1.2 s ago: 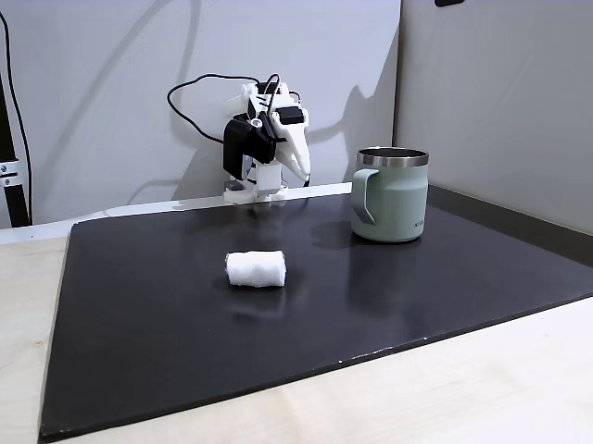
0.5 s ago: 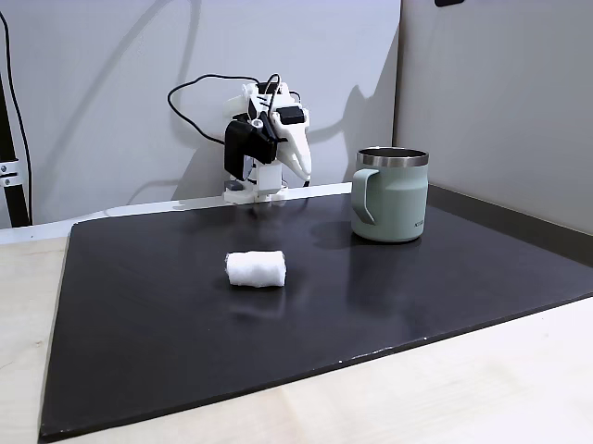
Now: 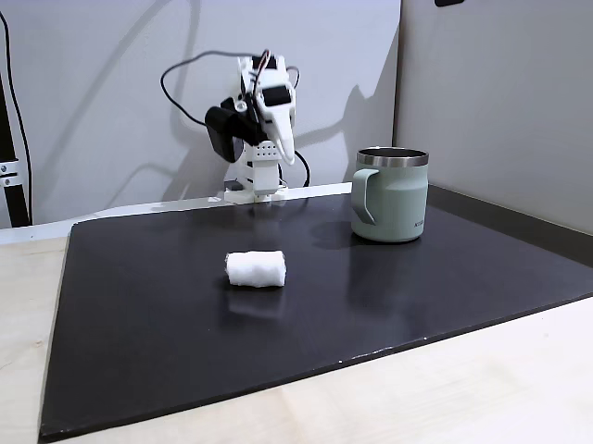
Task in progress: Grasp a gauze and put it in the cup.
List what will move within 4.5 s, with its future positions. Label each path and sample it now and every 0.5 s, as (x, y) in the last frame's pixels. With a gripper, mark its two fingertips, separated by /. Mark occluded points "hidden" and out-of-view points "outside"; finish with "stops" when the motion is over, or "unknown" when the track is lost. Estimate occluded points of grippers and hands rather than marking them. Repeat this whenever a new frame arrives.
white gauze roll: (256, 268) (256, 268) (256, 268) (256, 268) (256, 268) (259, 256) (262, 244) (269, 164) (316, 94) (384, 98)
white robot gripper: (292, 164)/(288, 163) (270, 180)/(276, 179) (249, 196)/(264, 195) (238, 219)/(257, 217) (242, 252)/(259, 247) (246, 255)/(261, 248) (250, 258)/(262, 249) (257, 181)/(268, 174) (306, 108)/(310, 105) (385, 110)/(372, 105)

